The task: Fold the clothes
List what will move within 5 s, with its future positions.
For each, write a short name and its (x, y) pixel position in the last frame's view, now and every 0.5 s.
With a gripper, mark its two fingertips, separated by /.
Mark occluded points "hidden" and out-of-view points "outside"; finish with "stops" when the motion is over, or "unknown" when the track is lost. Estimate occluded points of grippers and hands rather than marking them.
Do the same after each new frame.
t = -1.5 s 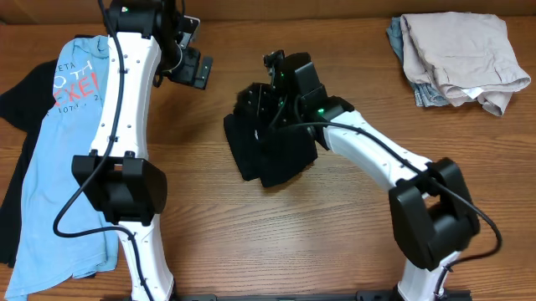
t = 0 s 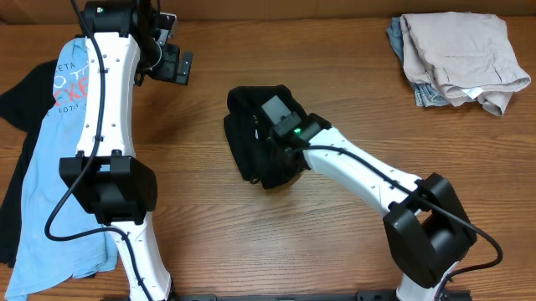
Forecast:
black folded garment: (265, 135) (257, 145) (255, 149) (255, 149) (255, 147) (270, 142) (282, 140) stops
robot's right gripper: (264, 161)/(265, 161) (207, 194)/(227, 184) (255, 140)/(274, 139) (267, 168)/(286, 170) (269, 173)/(287, 178) (320, 113)/(339, 123) (309, 107)/(331, 120) (268, 162)/(296, 164) (302, 155)/(331, 156) (329, 135)/(356, 140) (279, 168)/(305, 165)

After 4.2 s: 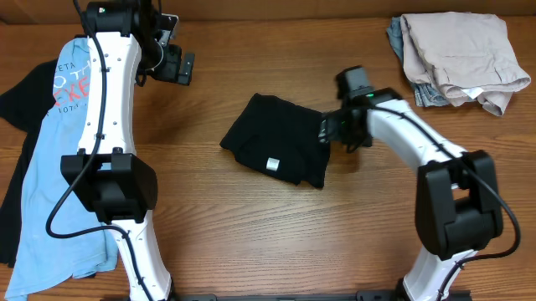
black folded garment: (282, 140) (282, 140) (280, 141) (280, 141) (283, 140) (299, 132) (314, 125) (321, 122) (321, 122) (309, 119) (303, 111)
robot's right gripper: (325, 136)/(353, 139) (304, 144)/(329, 147) (292, 168)/(305, 165) (290, 133)/(292, 133) (277, 177)/(277, 177) (293, 177)/(293, 177) (350, 142)/(351, 142) (341, 115)/(368, 129) (338, 135)/(369, 155) (319, 135)/(335, 148) (323, 129)/(325, 131)

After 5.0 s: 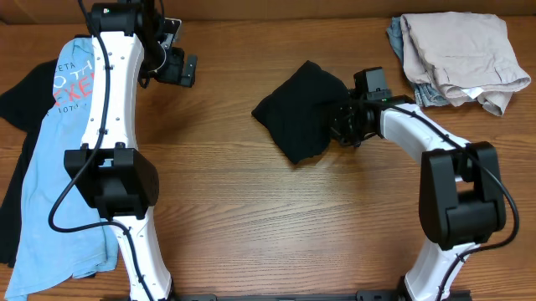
black folded garment: (303, 111) (359, 68) (415, 25) (439, 16) (443, 31) (457, 34) (464, 38) (463, 43) (463, 45) (466, 47) (470, 50)
robot's right gripper: (323, 129)/(325, 131) (355, 45)/(357, 47) outside (467, 3)/(468, 5) (468, 43)/(469, 45) (486, 29)/(487, 31) (485, 39)/(486, 41) (474, 54)/(491, 74) outside (458, 47)/(494, 61) (477, 24)/(516, 39)

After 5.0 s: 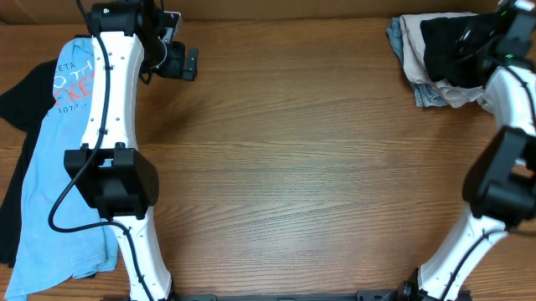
robot's left gripper: (156, 70)/(196, 73) (156, 70)/(196, 73) (156, 70)/(196, 73) (156, 70)/(196, 73) (156, 70)/(196, 73) (156, 70)/(196, 73) (156, 70)/(196, 73) (156, 70)/(196, 73) (156, 70)/(196, 73) (156, 70)/(196, 73) (146, 52)/(190, 57)
robot's right gripper: (477, 24)/(516, 39) outside outside (380, 73)/(431, 44) (382, 131)/(437, 109) (365, 169)/(410, 154) (369, 174)/(414, 162) (367, 177)/(411, 167) stops

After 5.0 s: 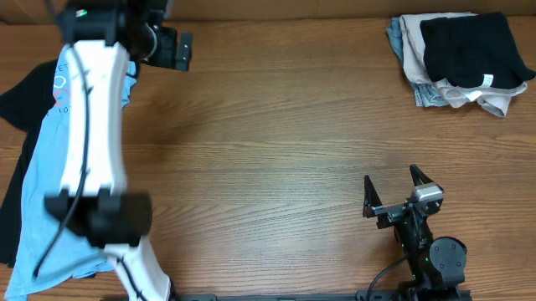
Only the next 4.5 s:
robot's left gripper: (146, 52)/(190, 57) (124, 121)/(174, 127) (139, 140)/(187, 148) (138, 161)/(187, 168) (144, 174)/(191, 179) stops

